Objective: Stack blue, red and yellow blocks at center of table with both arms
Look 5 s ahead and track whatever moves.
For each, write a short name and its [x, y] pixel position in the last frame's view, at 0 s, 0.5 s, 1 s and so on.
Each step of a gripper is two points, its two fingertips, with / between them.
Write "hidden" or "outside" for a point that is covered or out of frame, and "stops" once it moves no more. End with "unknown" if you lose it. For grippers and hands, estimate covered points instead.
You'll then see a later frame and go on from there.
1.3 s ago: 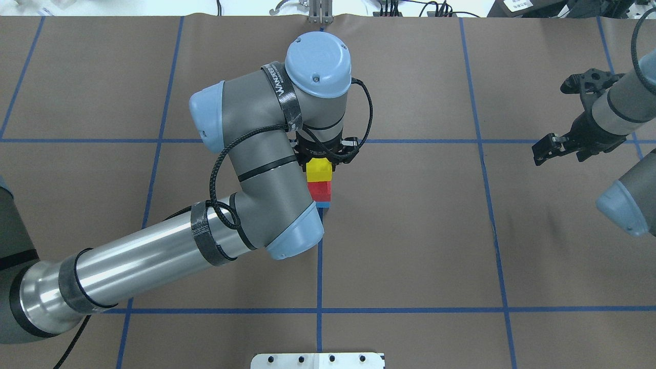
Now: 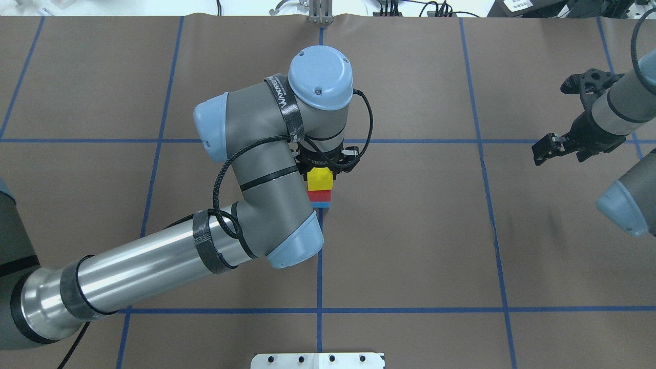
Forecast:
robot's left gripper: [308, 177]/[332, 177] [307, 178]/[331, 177] [307, 178]/[331, 177] [300, 177]/[336, 176] [298, 177]/[340, 175] [228, 172]/[274, 174] [68, 136]/[112, 146] outside/[1, 142] outside outside outside
robot's right gripper: [537, 163]/[577, 159] [537, 163]/[577, 159] [537, 163]/[577, 159] [536, 162]/[576, 158] [535, 162]/[575, 158] [556, 153]/[596, 152] [606, 146]/[647, 144] [646, 140]/outside [655, 144]/outside stops

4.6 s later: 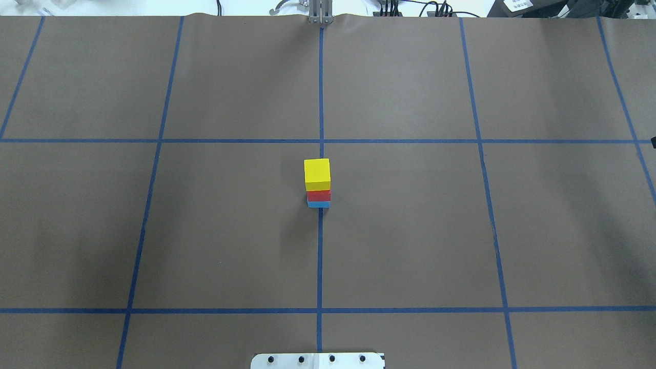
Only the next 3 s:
robot's right gripper: [655, 144]/outside [655, 145]/outside outside outside outside outside outside

